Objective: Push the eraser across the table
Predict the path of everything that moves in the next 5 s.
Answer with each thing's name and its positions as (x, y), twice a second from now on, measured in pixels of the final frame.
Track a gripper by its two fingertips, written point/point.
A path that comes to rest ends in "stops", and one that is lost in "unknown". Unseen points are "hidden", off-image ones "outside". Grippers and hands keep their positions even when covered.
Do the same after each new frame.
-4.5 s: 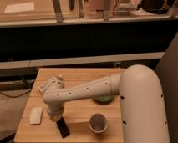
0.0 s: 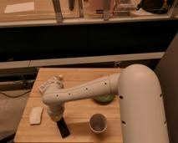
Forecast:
robot's right gripper: (57, 122)/(55, 123) (57, 122)/(55, 123) (57, 122)/(55, 123) (58, 121)/(55, 123) (62, 118)/(54, 121) (59, 118)/(58, 119) (58, 117)/(57, 118) (56, 116)/(55, 117) (55, 115)/(54, 115) (55, 115)/(54, 116) (56, 117)/(55, 117)

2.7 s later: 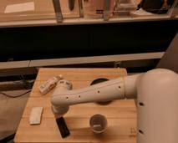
robot's right gripper: (59, 118)/(57, 119) (57, 117)/(56, 117) (56, 115)/(55, 116) (55, 115)/(54, 115) (55, 116)/(54, 116) (57, 117)/(56, 118) (59, 119)/(57, 119) (59, 120)/(58, 121) (59, 120)/(58, 121) (59, 121)/(58, 121) (58, 119)/(57, 119)

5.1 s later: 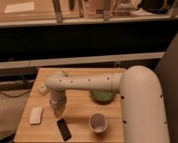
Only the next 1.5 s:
robot's right gripper: (58, 118)/(57, 119) (59, 119)/(58, 120) (60, 120)/(59, 121) (60, 123)/(59, 124)

